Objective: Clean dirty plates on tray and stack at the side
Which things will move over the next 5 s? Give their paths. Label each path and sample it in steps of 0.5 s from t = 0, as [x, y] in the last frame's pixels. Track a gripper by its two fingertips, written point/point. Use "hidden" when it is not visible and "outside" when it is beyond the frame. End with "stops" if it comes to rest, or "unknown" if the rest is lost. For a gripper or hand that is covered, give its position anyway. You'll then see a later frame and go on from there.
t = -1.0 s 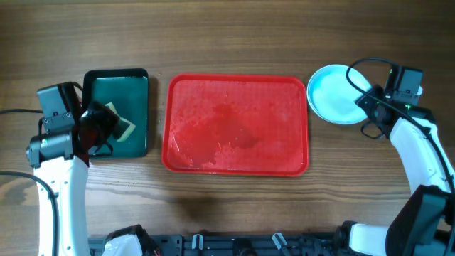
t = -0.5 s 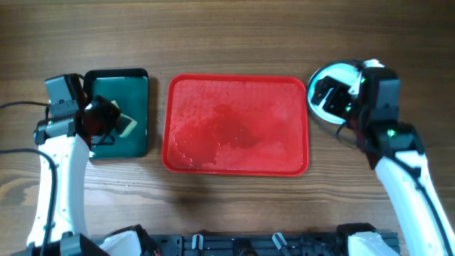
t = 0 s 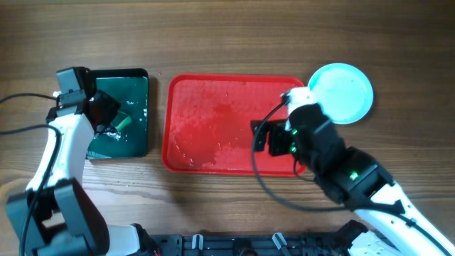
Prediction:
robot's left gripper: [107, 115]/[110, 112] [103, 115]/[124, 99] [99, 135]/[130, 116] [99, 135]/[130, 116] [99, 135]/[130, 116] [99, 135]/[130, 116] [99, 135]/[130, 116] [99, 135]/[130, 116] [99, 135]/[130, 116] [122, 150]/[157, 142] [124, 133]/[158, 133]
robot's right gripper: [249, 119]/[286, 116] [247, 141]/[287, 131] [259, 146]/[302, 136] [242, 168]/[281, 152] [276, 143]/[308, 120] [308, 134]/[344, 125] [321, 132]/[361, 128] stops

